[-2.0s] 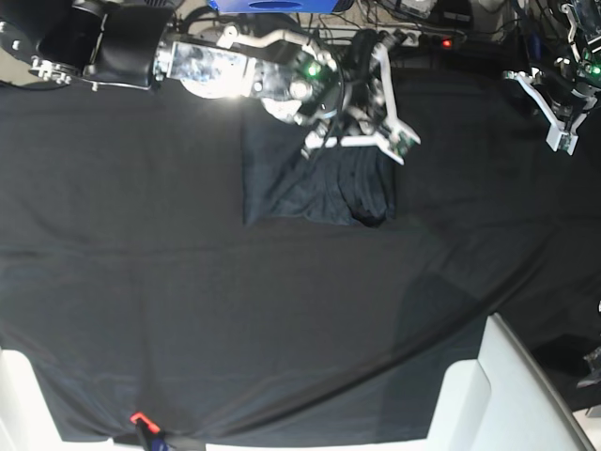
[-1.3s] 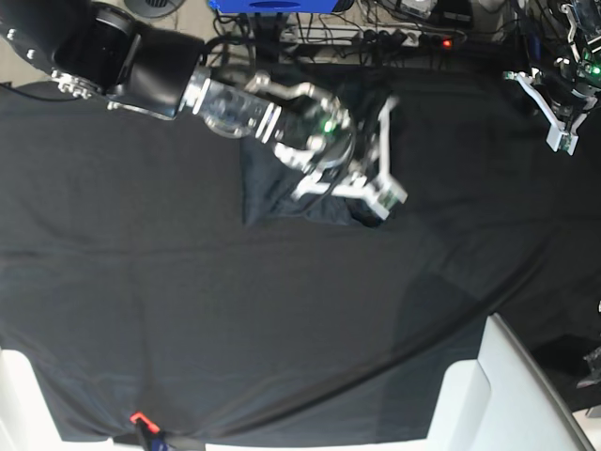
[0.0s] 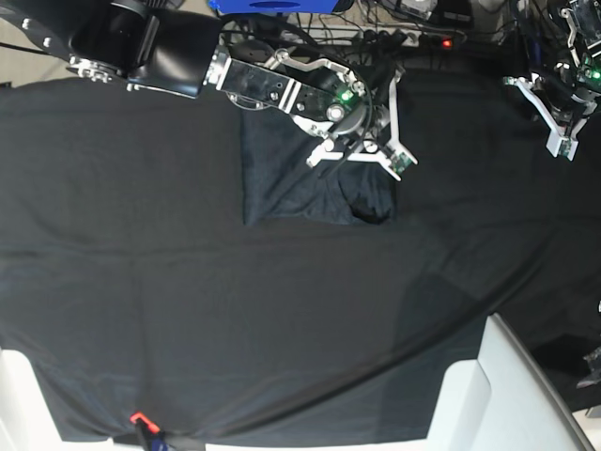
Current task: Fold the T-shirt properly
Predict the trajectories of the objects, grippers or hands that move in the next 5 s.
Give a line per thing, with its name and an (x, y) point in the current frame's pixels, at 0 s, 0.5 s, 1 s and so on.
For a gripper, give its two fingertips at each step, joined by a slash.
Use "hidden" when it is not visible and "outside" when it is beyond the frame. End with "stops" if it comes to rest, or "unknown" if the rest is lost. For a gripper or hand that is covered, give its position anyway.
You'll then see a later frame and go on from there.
robot's left gripper: (528, 117)/(528, 117) (527, 119)/(527, 119) (454, 147)/(454, 147) (493, 192)/(493, 192) (551, 119)/(551, 119) (548, 118)/(548, 118) (547, 123)/(547, 123) (547, 123)/(547, 123) (547, 123)/(547, 123) (505, 145)/(505, 145) (447, 157)/(416, 162)
robot's right gripper: (379, 134)/(378, 134) (397, 126)/(396, 127) (288, 225)/(288, 225) (305, 141)/(304, 141) (344, 126)/(343, 126) (322, 110)/(321, 111) (329, 109)/(328, 109) (276, 111)/(276, 111) (253, 102)/(253, 102) (269, 132)/(268, 132) (216, 170)/(216, 170)

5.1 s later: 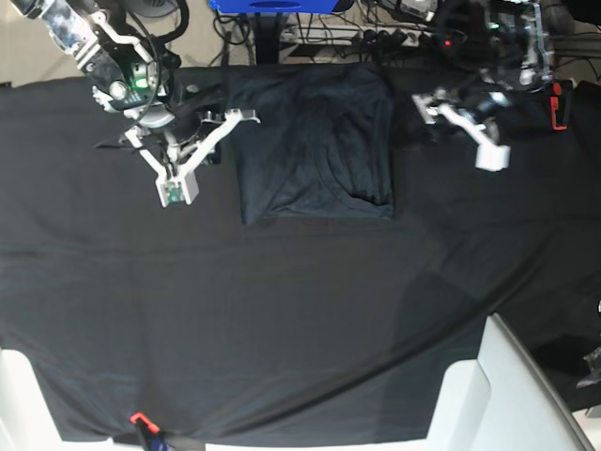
dark navy T-shirt: (315, 142) (315, 142) (315, 142) (315, 142) (315, 141) (342, 139) (359, 147) (333, 157) (302, 160) (295, 160) (294, 161)
robot's left gripper: (429, 148)/(397, 152) (387, 156)/(352, 158) (380, 153)/(357, 158) (372, 148)/(359, 150) (370, 149)/(366, 150) (397, 131)/(393, 130) (398, 174)/(395, 169) (335, 198)/(335, 191) (289, 206)/(290, 199) (266, 203)/(266, 196) (269, 204)/(270, 197)
robot's right gripper: (215, 166)/(215, 166) (210, 158)/(209, 158) (210, 157)/(209, 157) (211, 158)/(210, 158) (211, 158)/(211, 158) (211, 153)/(211, 153) (211, 154)/(210, 154) (167, 173)/(166, 173) (130, 183)/(129, 183) (125, 183)/(124, 183) (124, 183)/(124, 183)

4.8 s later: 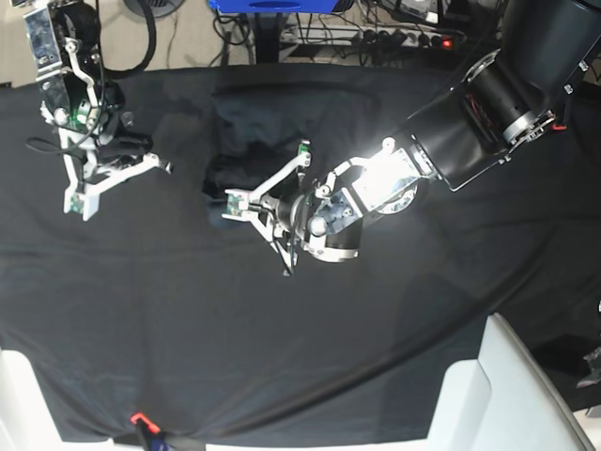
robot's left gripper: (270, 204)/(271, 197) (271, 204)/(271, 198) (277, 256)/(282, 206) (270, 313)/(279, 247) (333, 176)/(333, 176) (342, 125)/(342, 125) (353, 114)/(353, 114) (357, 95)/(357, 95) (393, 157)/(393, 157) (433, 84)/(433, 84) outside
robot's right gripper: (124, 183)/(124, 183) (124, 183)/(124, 183) (125, 183)/(124, 183) (124, 183)/(124, 183) (204, 135)/(204, 135) (237, 120)/(237, 120) (236, 120)/(235, 120) (233, 121)/(233, 121) (233, 121)/(233, 121) (140, 101)/(140, 101) outside

